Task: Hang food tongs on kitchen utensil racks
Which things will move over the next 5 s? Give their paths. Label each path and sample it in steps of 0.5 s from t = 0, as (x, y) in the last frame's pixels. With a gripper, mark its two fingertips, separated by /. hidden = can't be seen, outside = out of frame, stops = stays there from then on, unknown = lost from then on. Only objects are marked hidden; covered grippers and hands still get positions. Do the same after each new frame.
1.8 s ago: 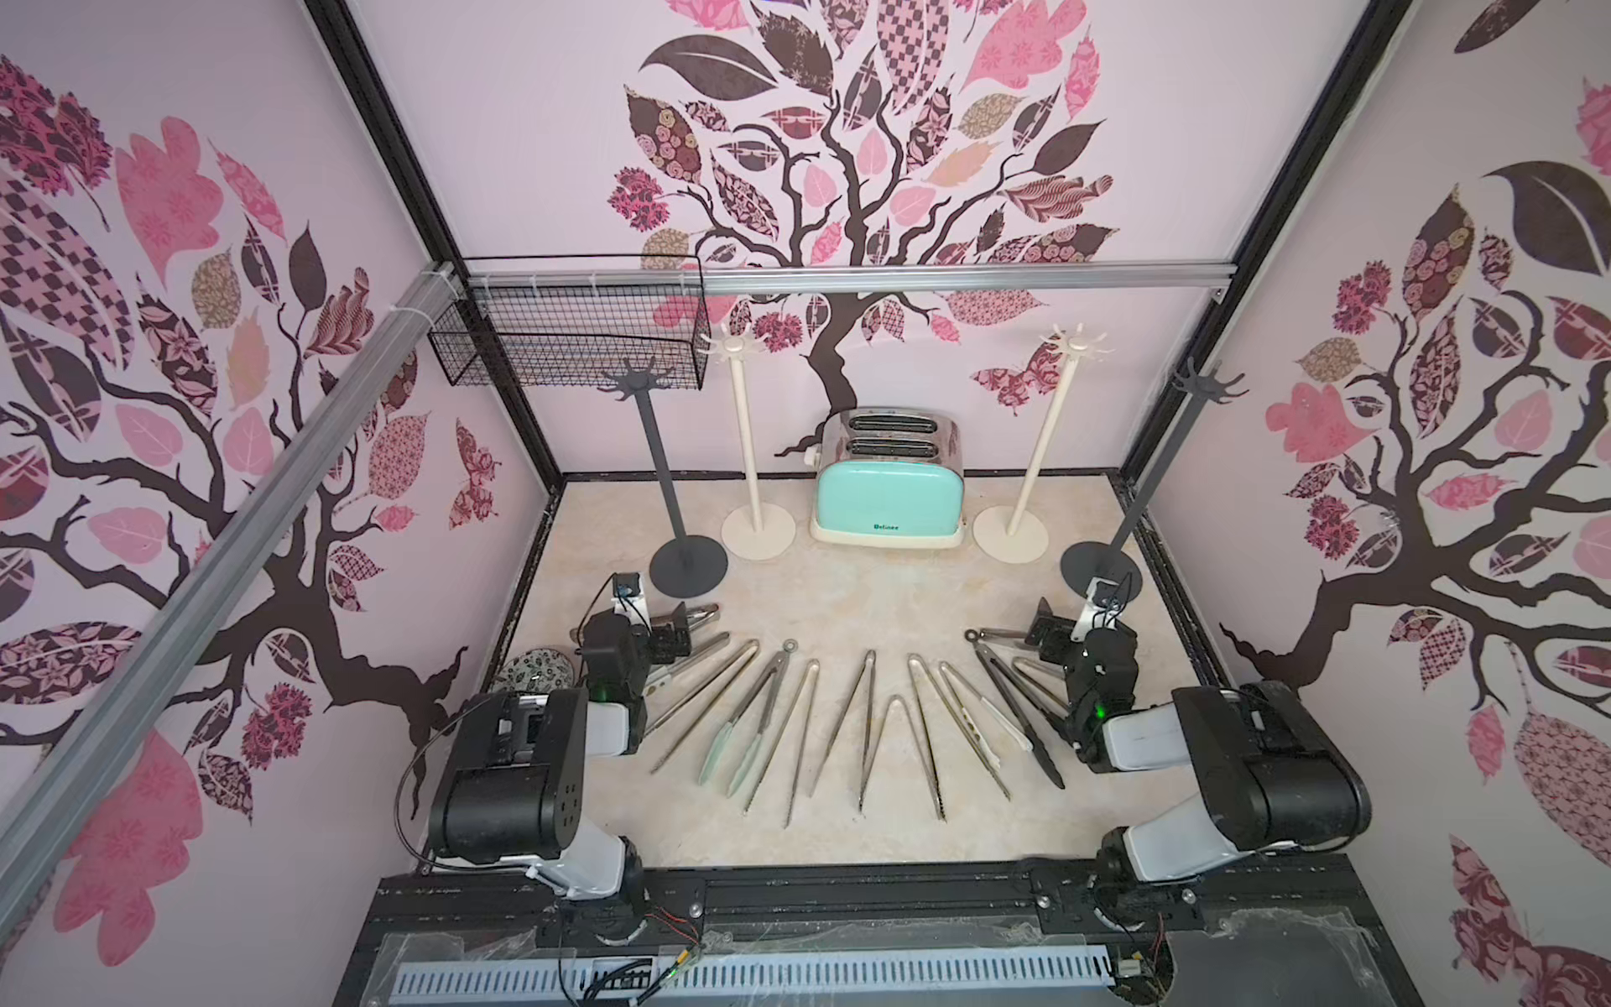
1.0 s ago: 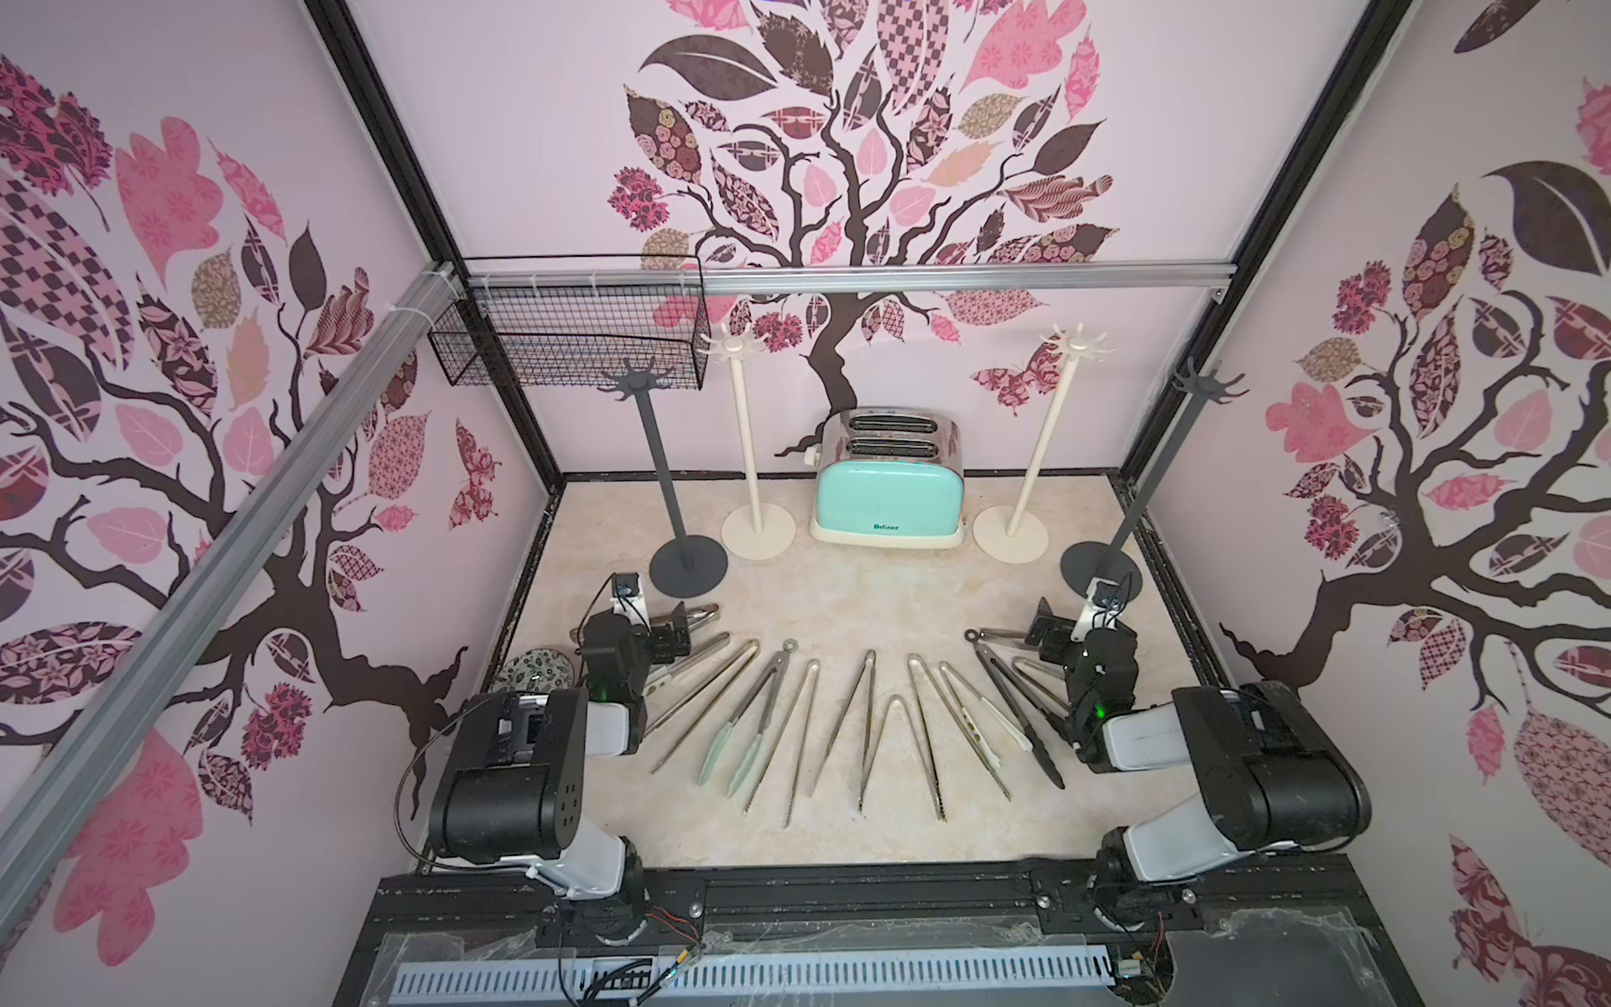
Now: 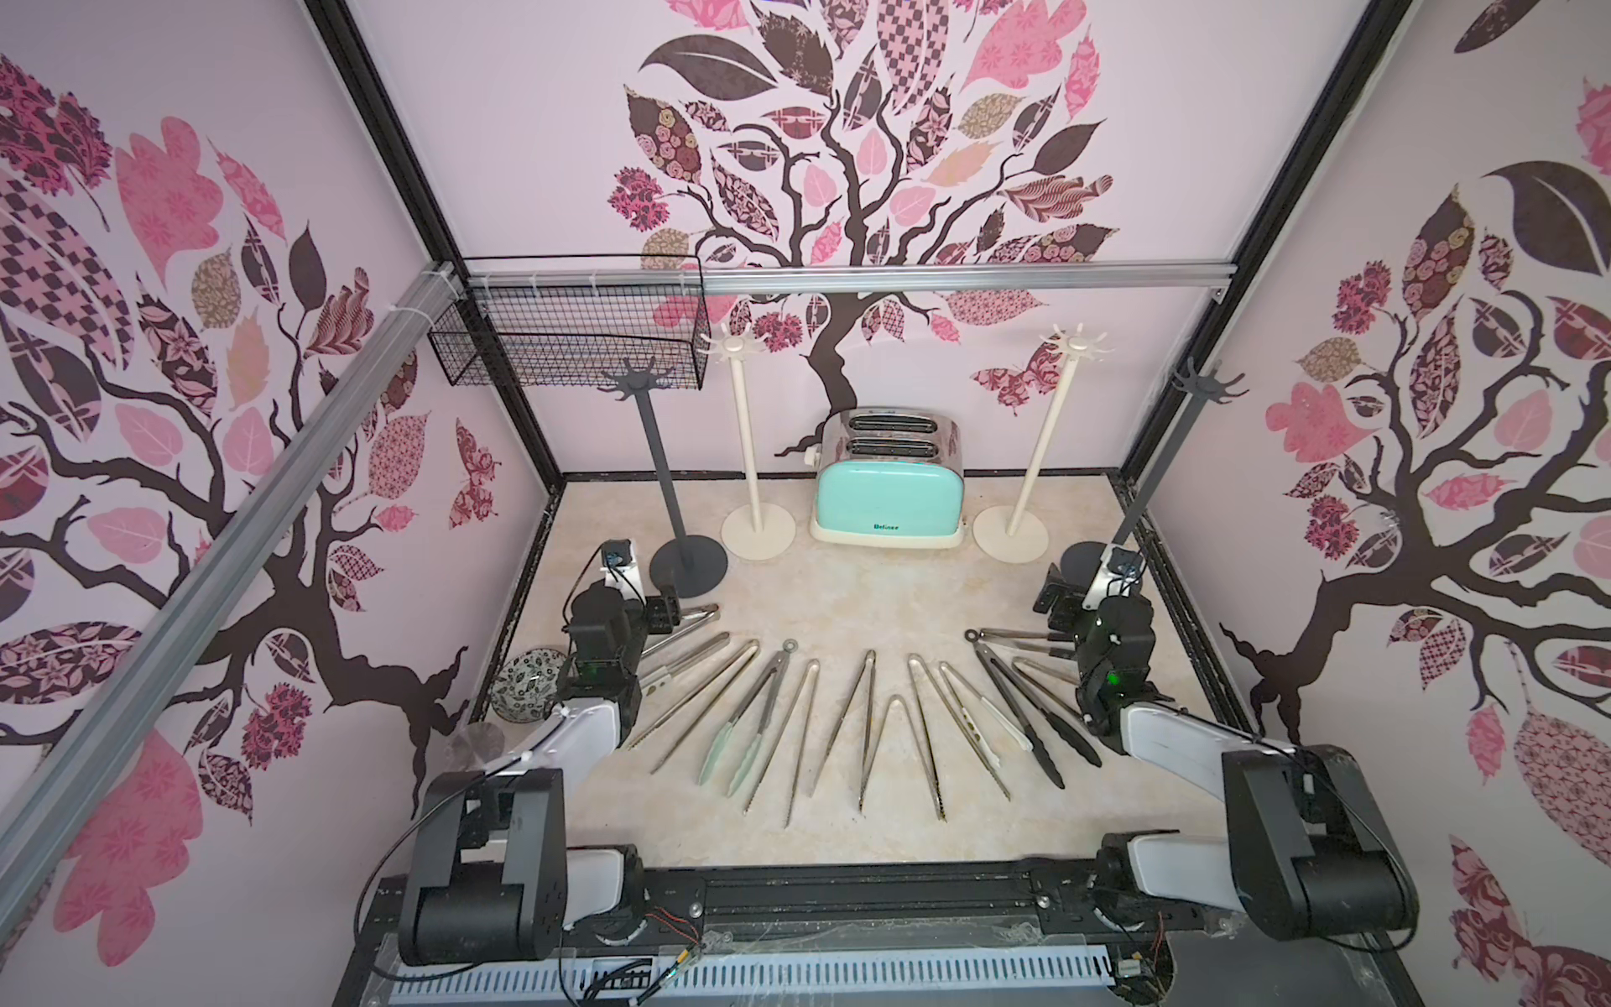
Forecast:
dark grey utensil rack: (665, 486) (665, 486) (664, 486) (663, 484) (663, 482) (657, 474) (685, 469) (773, 513) (813, 508) (816, 493) (815, 489)
robot's left gripper: (625, 571)/(670, 569) (655, 505)/(699, 512) (642, 463)/(686, 469) (660, 452)/(672, 454) (663, 451)/(673, 452) (658, 444)/(668, 446) (678, 430)/(689, 432) (788, 487)/(798, 492) (821, 475)/(830, 479) (817, 459)/(827, 462) (815, 453)/(825, 455)
robot's right gripper: (1052, 567)/(1113, 582) (1040, 559)/(1101, 570) (1024, 566)/(1083, 570) (1018, 571)/(1077, 573) (1018, 569)/(1077, 571) (1019, 567)/(1078, 568) (1021, 563)/(1080, 564) (1025, 557)/(1083, 558) (1020, 563)/(1077, 565) stops

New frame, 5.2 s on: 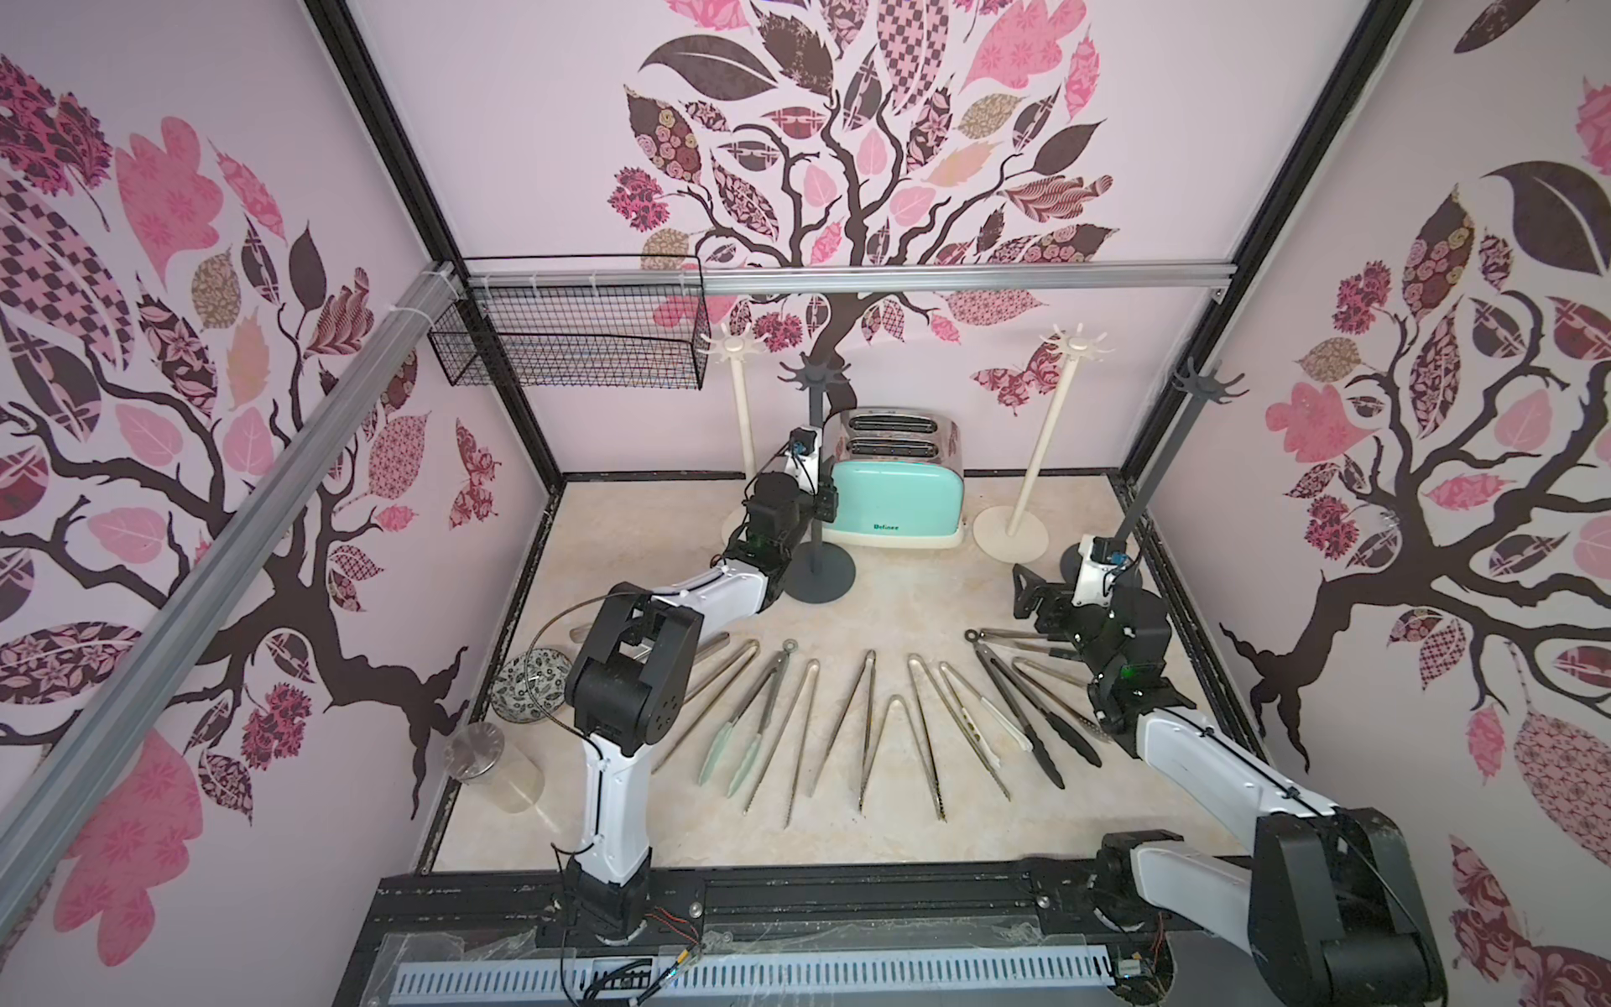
robot's left gripper: (817, 452)/(826, 454) (817, 452)/(827, 454) (805, 455)/(830, 462) (787, 472)/(824, 485) (748, 499)/(791, 507) (727, 574)/(768, 573) (727, 596)/(765, 593) (743, 603)/(779, 603) stops
robot's right gripper: (1015, 567)/(1070, 569) (1014, 567)/(1069, 569) (1014, 569)/(1070, 572) (1023, 559)/(1080, 569) (1029, 565)/(1091, 577) (1029, 605)/(1066, 594) (1052, 653)/(1067, 637) (1062, 650)/(1072, 633) (1060, 651)/(1069, 636) (1056, 662)/(1064, 648) (1056, 651)/(1059, 646)

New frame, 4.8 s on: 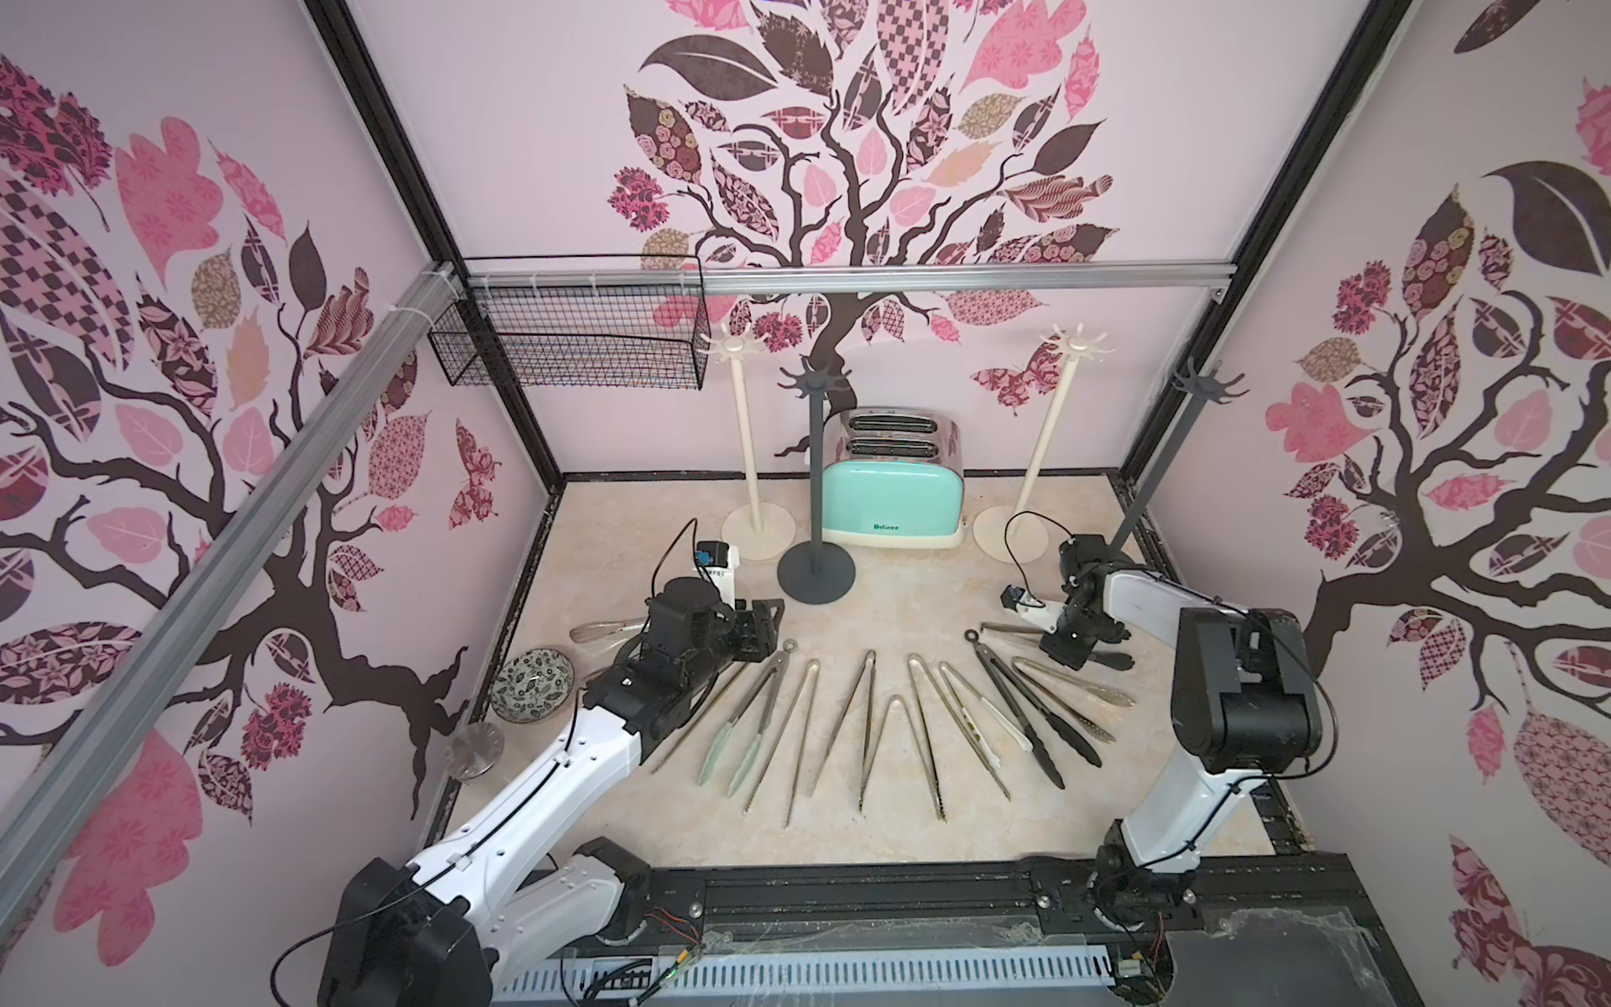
steel tongs with black tips: (1057, 639) (1065, 632) (1056, 582) (1013, 519) (949, 465) (904, 450) (870, 453) (863, 453) (859, 459) stops
robot's right gripper: (1055, 658)/(1061, 648) (1057, 646)/(1058, 644) (1052, 609)/(1054, 606) (1001, 527)/(1004, 525) (934, 474)/(936, 473) (882, 454)/(884, 453) (855, 460)/(858, 458) (854, 464)/(856, 463) (850, 471)/(852, 470) (846, 480)/(848, 478) (844, 484)/(848, 481)

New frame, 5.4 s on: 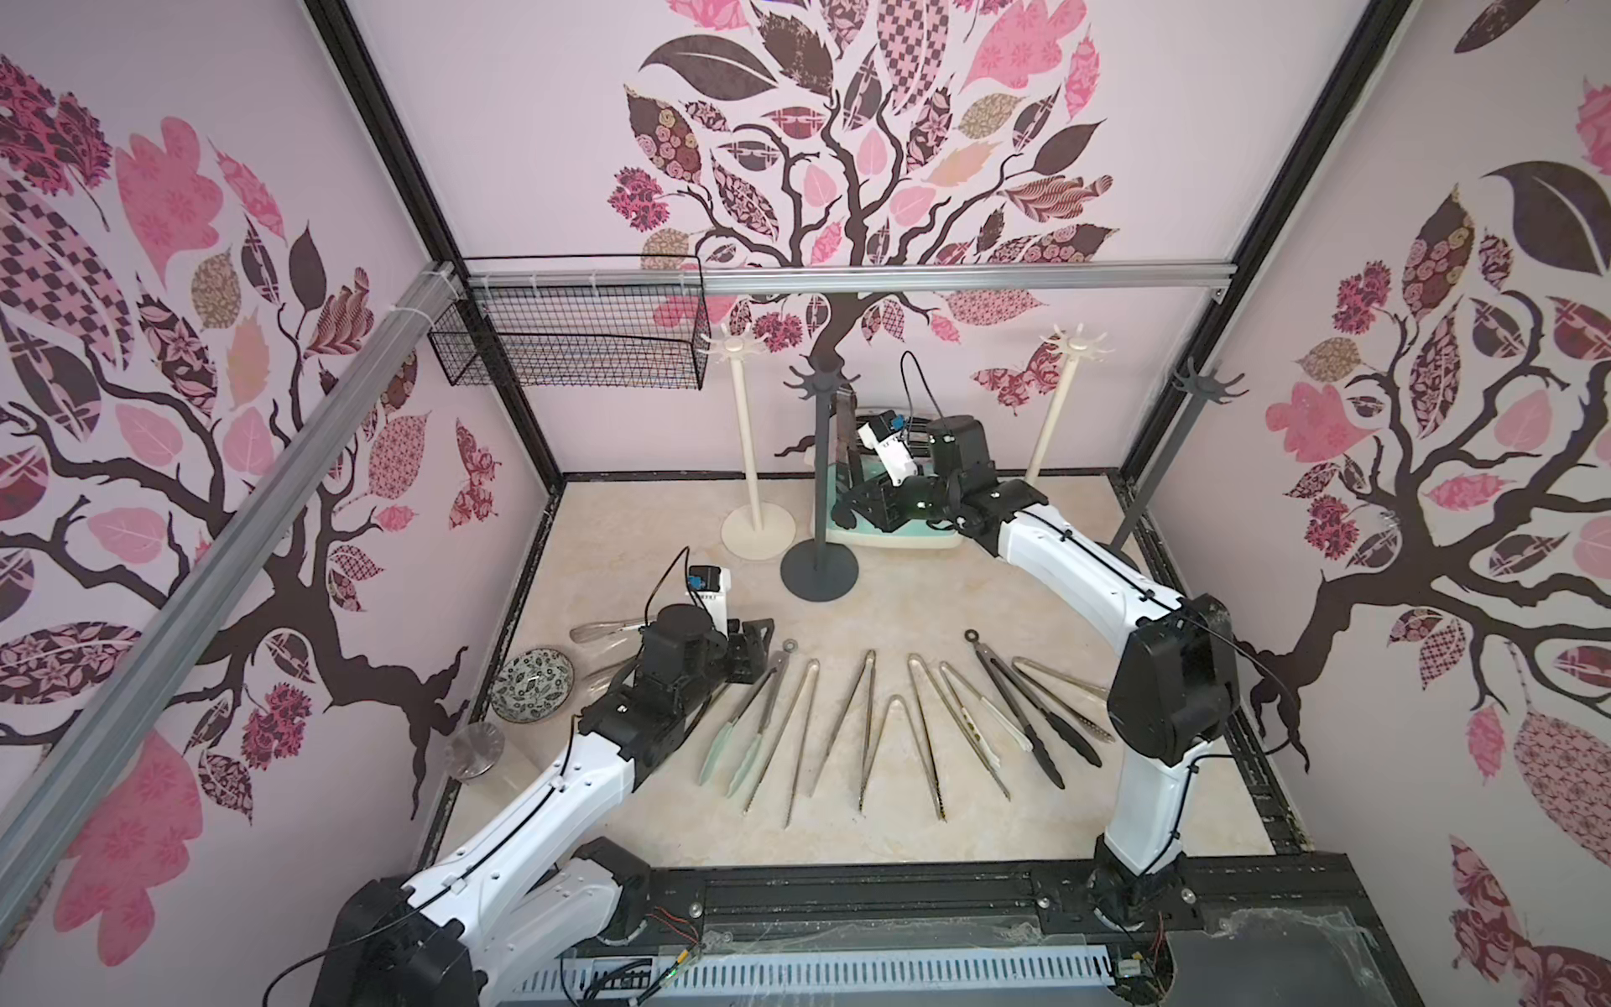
all-steel tongs: (644, 629) (644, 629) (644, 629) hidden (644, 629) (644, 629) (644, 630) (644, 631) (643, 626) (641, 617) (646, 593)
robot's left gripper: (741, 623)/(772, 624) (735, 626)/(767, 626) (720, 619)/(754, 617) (678, 626)/(708, 620) (655, 639)/(679, 636) (654, 636)/(674, 639) (648, 623)/(668, 628) (650, 642)/(669, 647) (655, 647)/(668, 651) (662, 628)/(665, 629) (658, 582)/(661, 583)
robot's right gripper: (841, 499)/(850, 494) (844, 518)/(859, 509) (884, 550)/(901, 540) (910, 607)/(928, 599) (911, 628)/(928, 621) (908, 638)/(924, 631) stops

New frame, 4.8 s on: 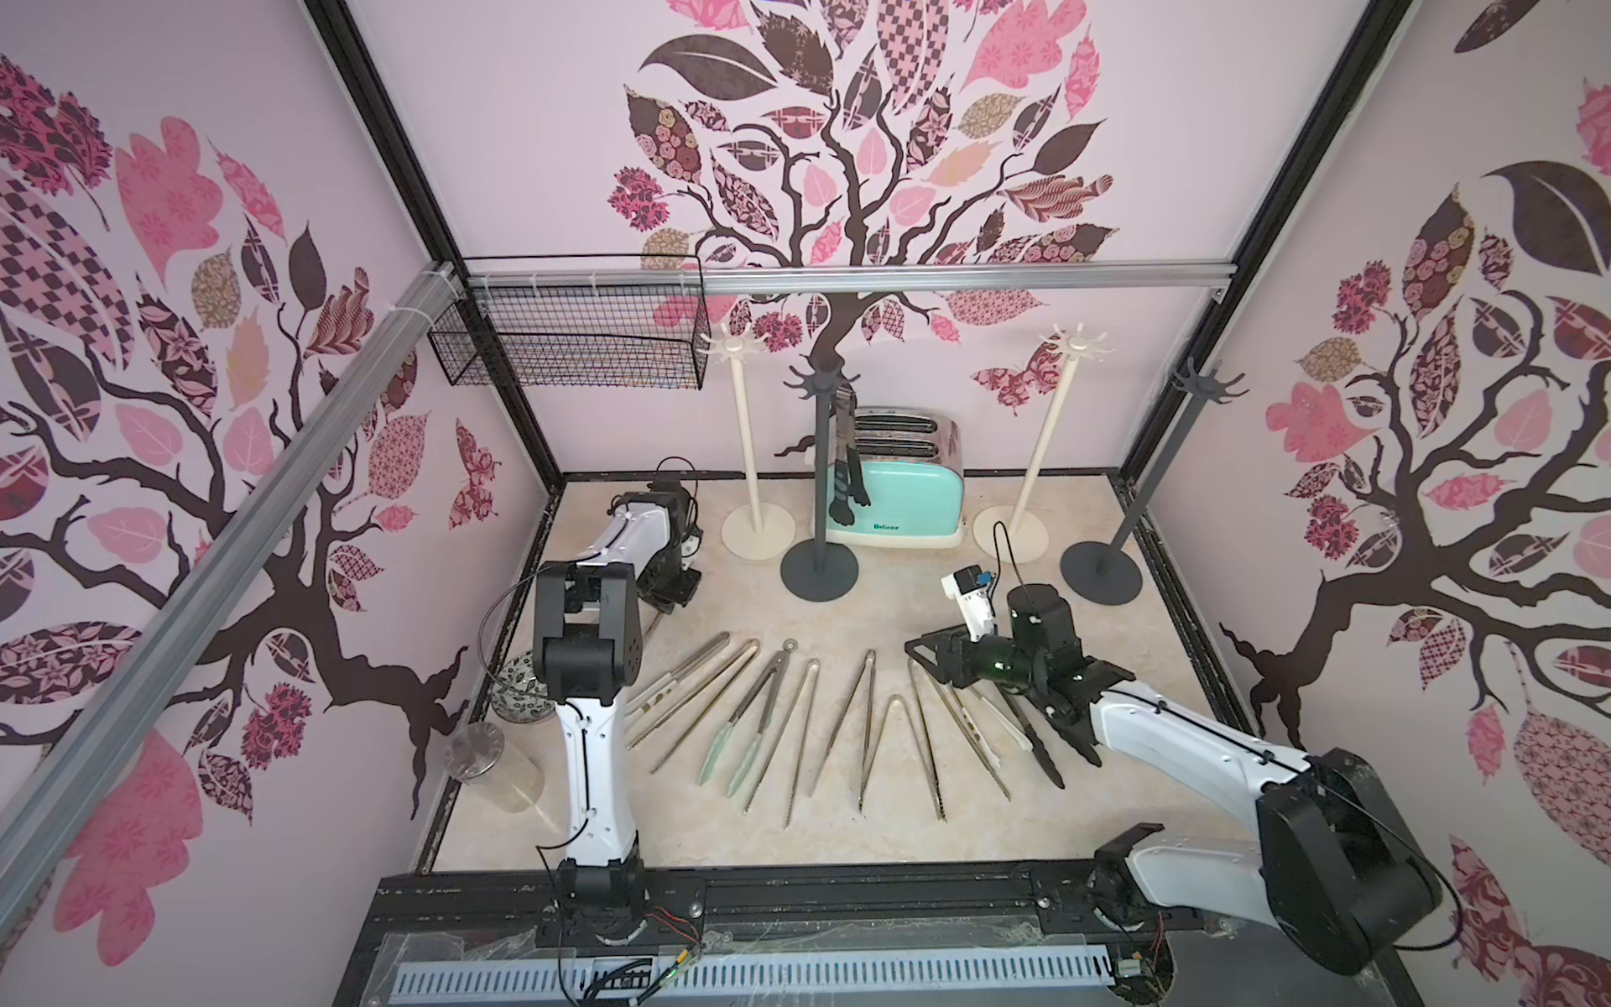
all-steel tongs: (639, 612) (654, 571) (690, 544) (733, 514) (753, 500) (774, 486) (783, 479) (785, 473) stops
robot's left gripper: (660, 607)/(663, 608) (658, 562)/(661, 563) (697, 527)/(700, 528) (736, 507)/(738, 508) (763, 494)/(765, 495) (786, 471)/(788, 473) (789, 474)/(791, 475) (789, 461)/(792, 462) stops

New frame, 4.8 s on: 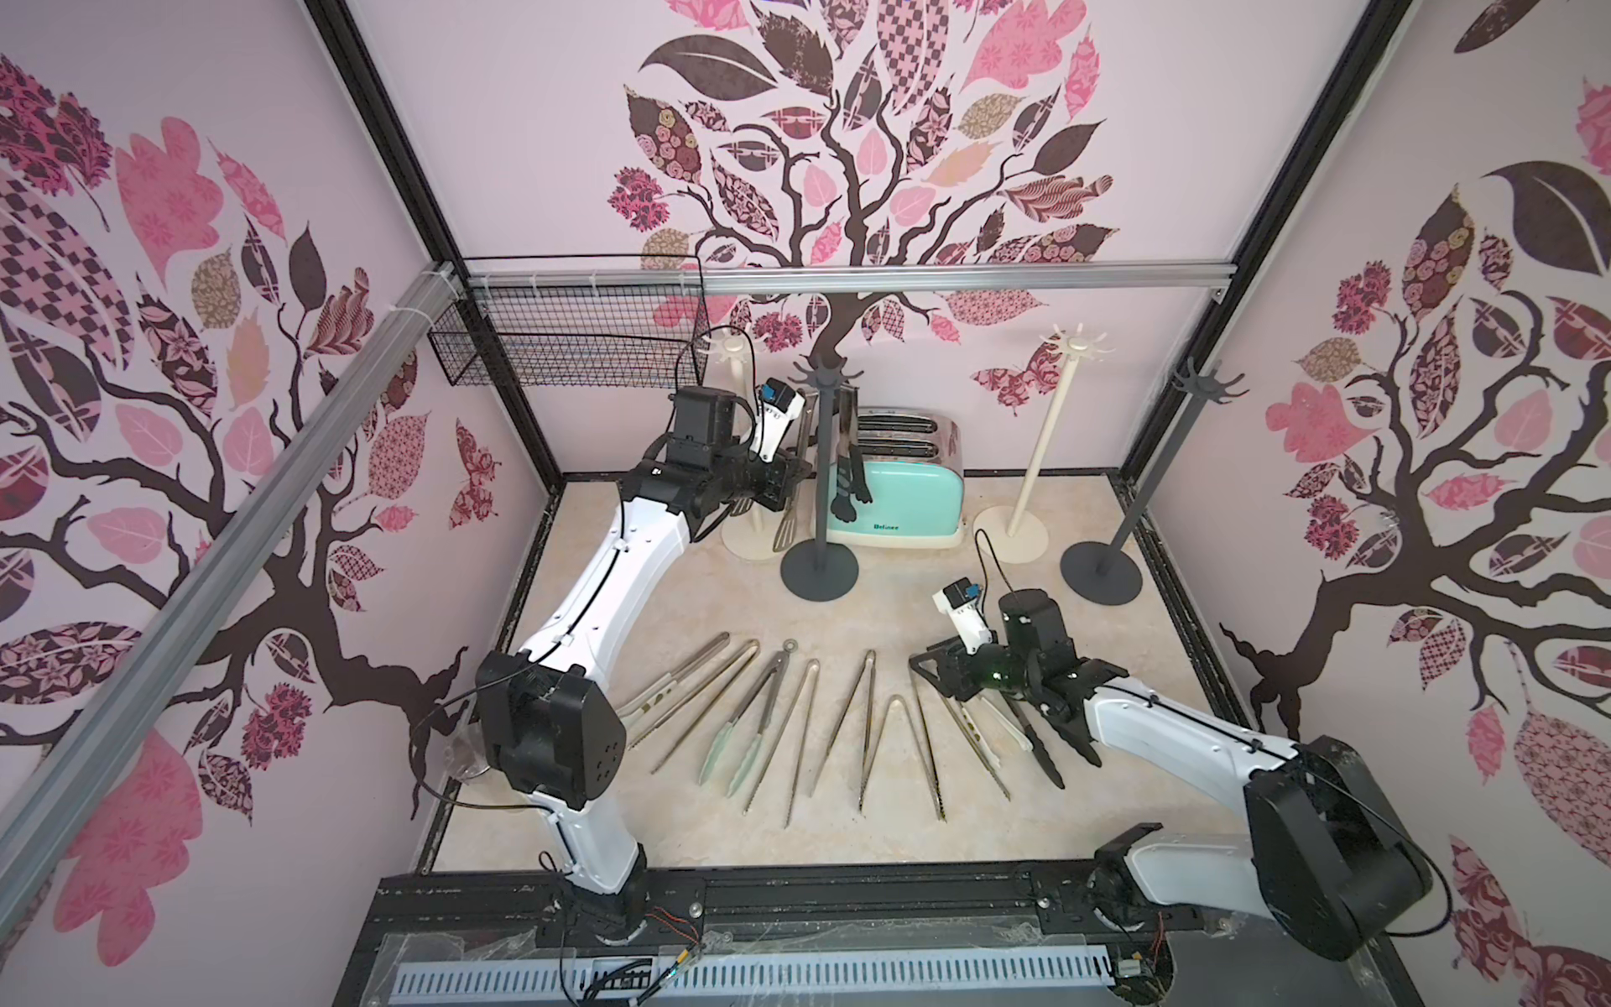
robot's left gripper: (801, 466)/(804, 467) (801, 466)/(805, 468) (795, 489)/(805, 493) (787, 510)/(800, 515) (774, 529)/(787, 532) (747, 555)/(762, 554) (741, 576)/(756, 574) stops
robot's right gripper: (911, 663)/(928, 653) (911, 663)/(927, 653) (911, 663)/(928, 653) (917, 658)/(937, 649) (952, 645)/(977, 638) (1015, 646)/(1032, 639) (1043, 686)/(1057, 677) (1045, 695)/(1058, 686) (1046, 706)/(1059, 697) stops

